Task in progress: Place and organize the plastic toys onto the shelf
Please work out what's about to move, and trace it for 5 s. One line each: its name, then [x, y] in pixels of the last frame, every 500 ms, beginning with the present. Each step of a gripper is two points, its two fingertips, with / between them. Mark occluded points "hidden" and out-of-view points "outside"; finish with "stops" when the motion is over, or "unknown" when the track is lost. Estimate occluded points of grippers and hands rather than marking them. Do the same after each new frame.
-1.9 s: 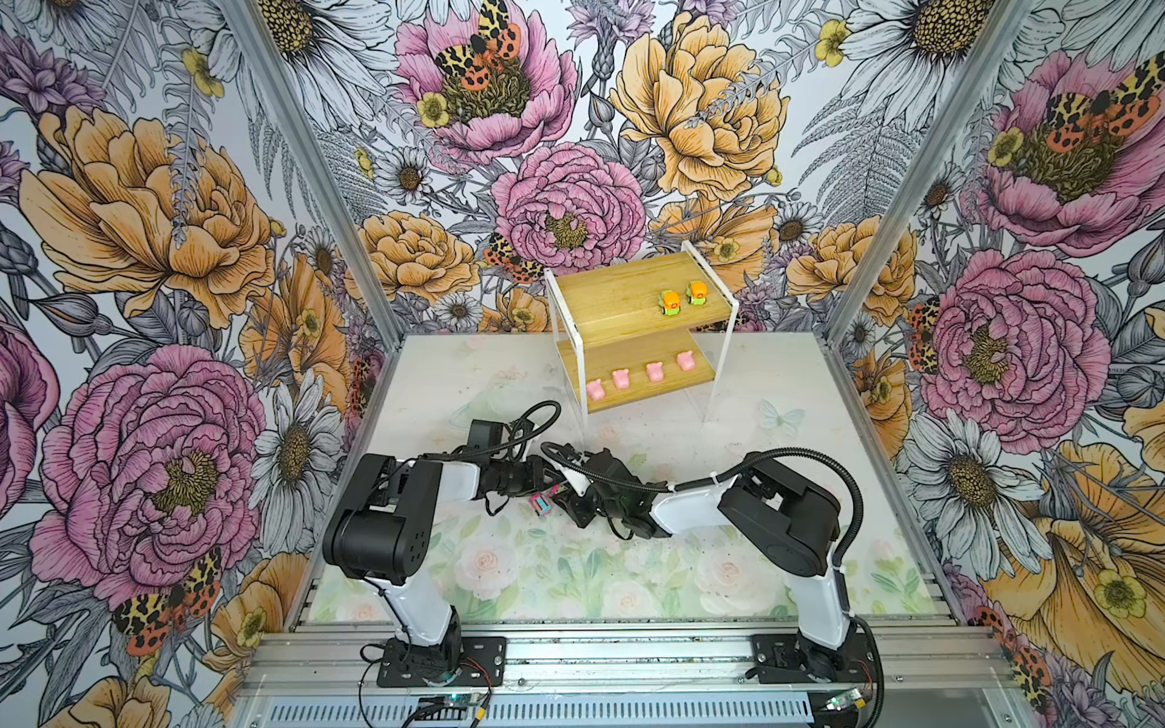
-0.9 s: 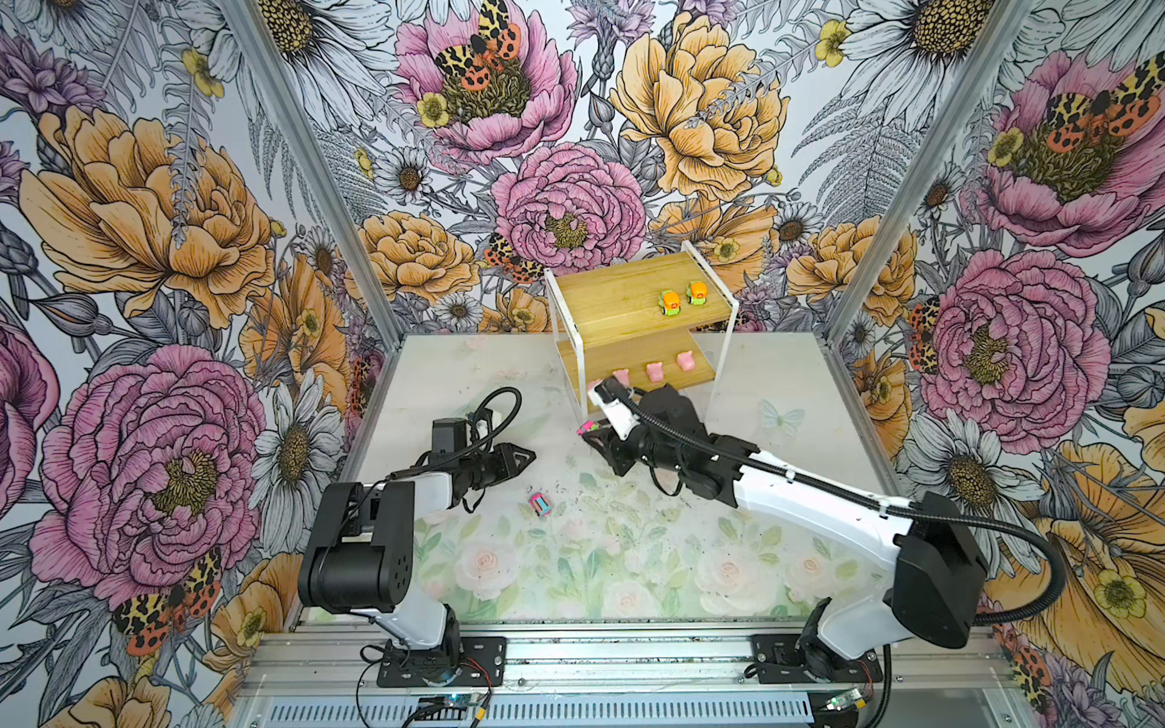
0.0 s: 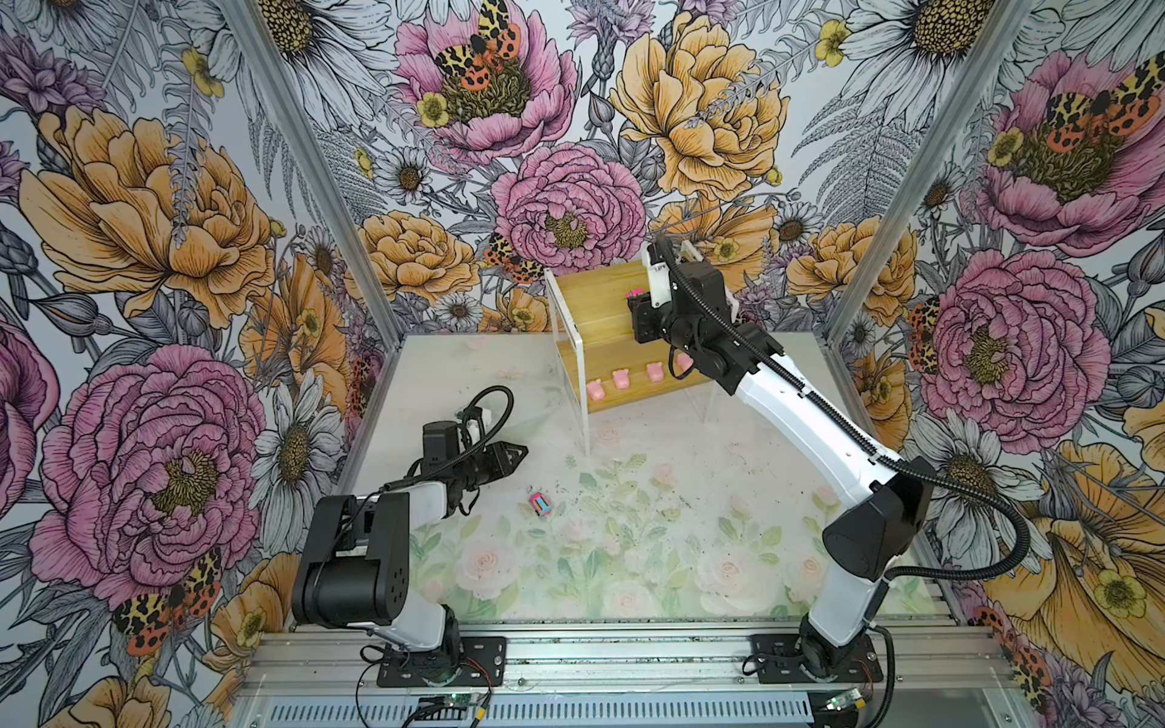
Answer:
robot's right gripper: [630, 301]/[643, 298] [631, 301]/[644, 298] [631, 301]/[643, 298] [629, 306]/[643, 303] [624, 310]/[648, 305] [629, 305]/[658, 297] [622, 388]/[649, 365] [564, 537]/[581, 504] [526, 518]/[547, 489] stops

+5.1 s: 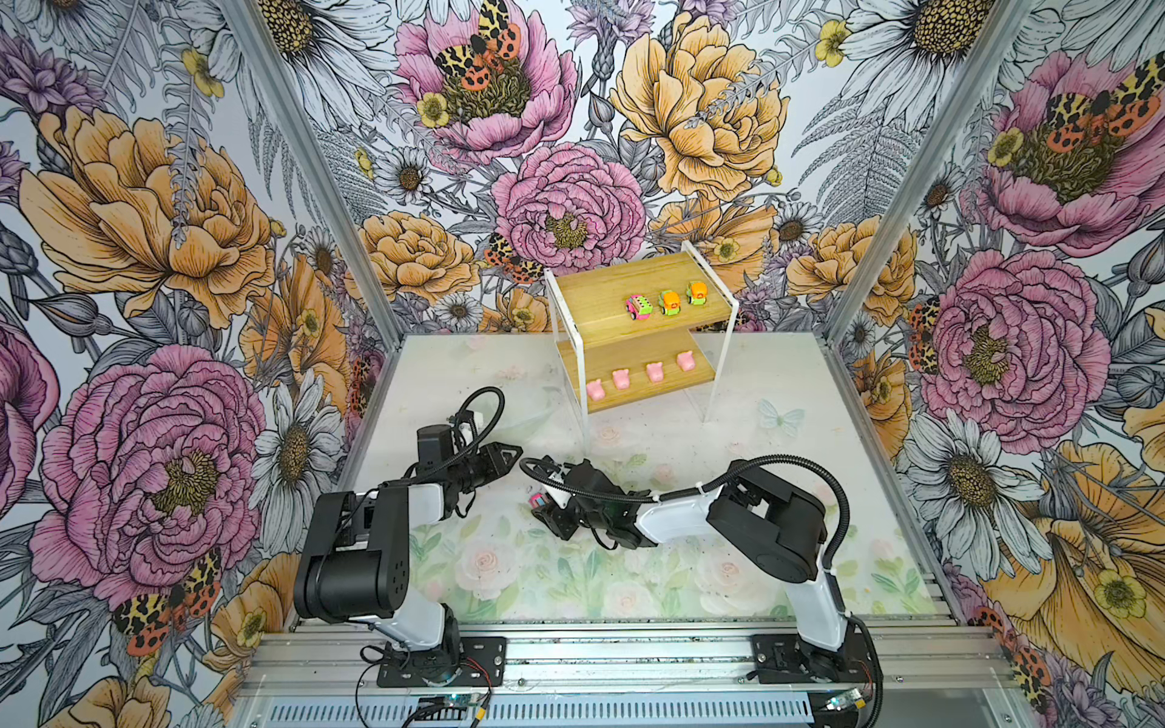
pink and blue toy car: [539, 504] [539, 503] [557, 468] [603, 373] [622, 307] [605, 309] [598, 312] stops
robot's right gripper: [533, 512]/[547, 497] [534, 508]/[542, 499] [546, 486]/[554, 477] [620, 368]/[632, 363] [616, 308]/[629, 305] [599, 312]/[612, 309] [595, 318]/[608, 315] [594, 318]/[611, 315] [592, 319]/[612, 315] [594, 325]/[622, 317] [748, 364]/[783, 358]

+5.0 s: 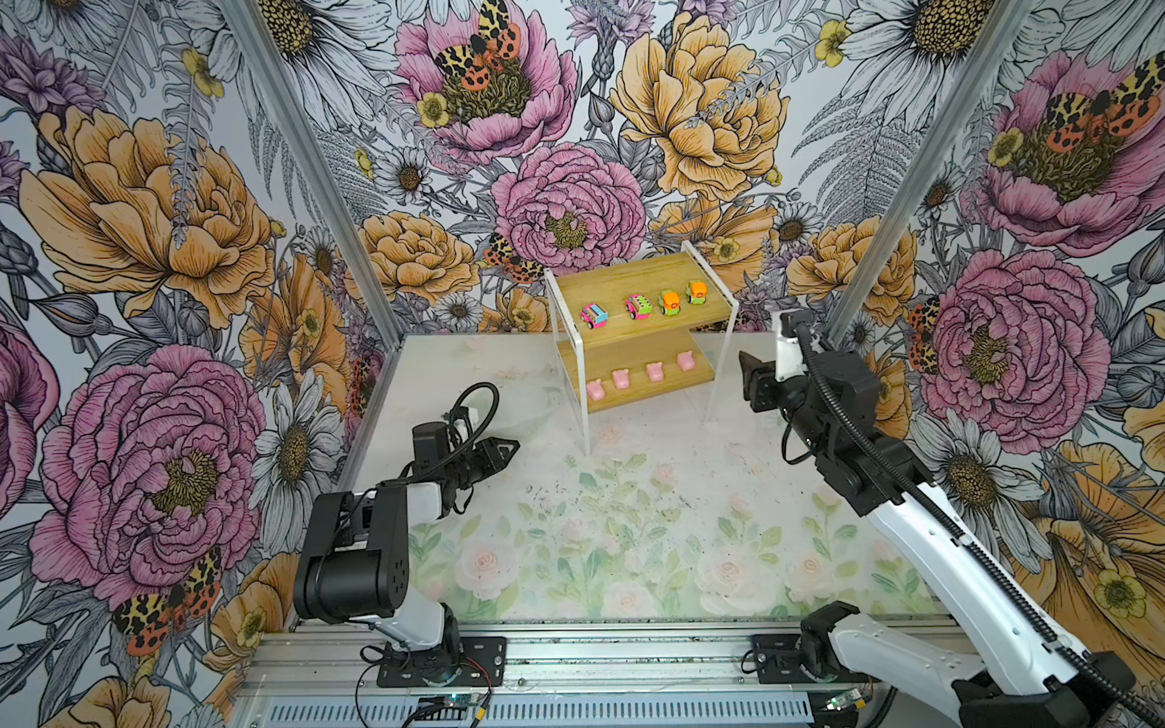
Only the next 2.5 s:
robot's left gripper: [509, 450]/[518, 445] [474, 416]/[501, 408] [431, 430]/[471, 419] [428, 434]/[468, 425] [451, 421]/[493, 421] [446, 421]/[489, 420]
robot's right gripper: [738, 356]/[772, 349] [760, 443]/[789, 441] [752, 434]/[779, 432] [756, 424]/[786, 423] [749, 424]/[793, 423] [746, 424]/[790, 422]

